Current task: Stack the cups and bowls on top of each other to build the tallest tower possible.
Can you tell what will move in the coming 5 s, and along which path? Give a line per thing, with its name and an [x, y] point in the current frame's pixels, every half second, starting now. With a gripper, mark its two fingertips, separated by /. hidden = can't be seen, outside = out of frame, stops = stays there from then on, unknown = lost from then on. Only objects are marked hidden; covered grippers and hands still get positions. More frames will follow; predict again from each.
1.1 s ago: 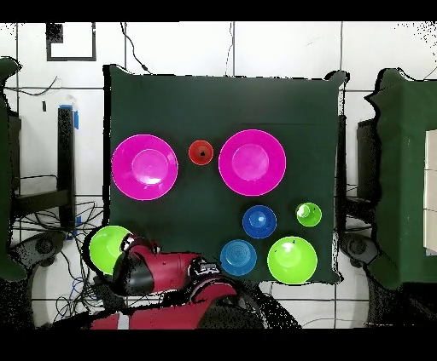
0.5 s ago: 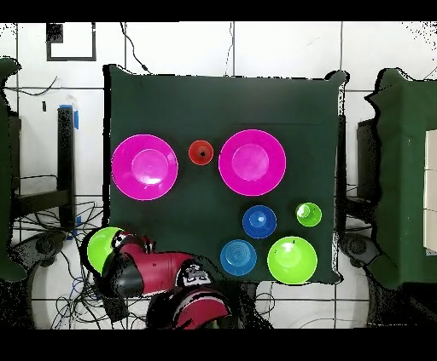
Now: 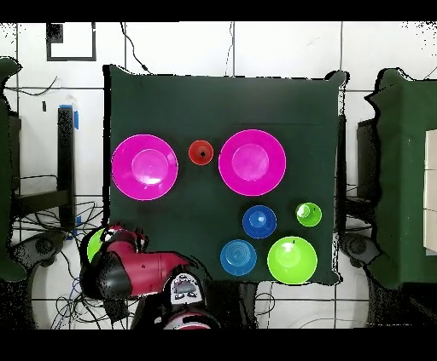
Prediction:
gripper: [128, 225]/[140, 230] [117, 219]/[130, 225] [118, 225]/[130, 230] [124, 228]/[137, 234] [134, 231]/[146, 236] [135, 236]/[147, 241] [132, 239]/[144, 244] [129, 237]/[142, 241] [126, 235]/[139, 240] [127, 241]/[140, 246] [129, 247]/[141, 251]

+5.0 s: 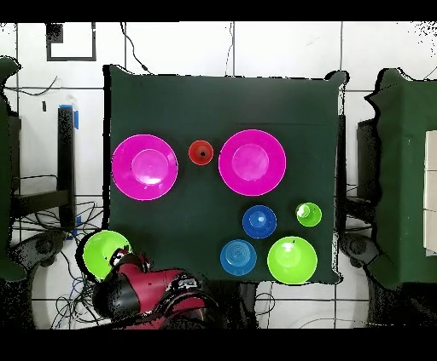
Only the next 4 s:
lime green bowl: [108, 255] [108, 255] [106, 255] [106, 255] [106, 255] [104, 253] [106, 241] [115, 230] [145, 214]
gripper: [129, 247]/[142, 252] [126, 250]/[138, 255] [119, 255]/[131, 259] [120, 256]/[131, 261] [122, 256]/[132, 260] [128, 254]/[128, 254] [128, 247]/[128, 247] [133, 238]/[133, 238] [165, 225]/[165, 225]

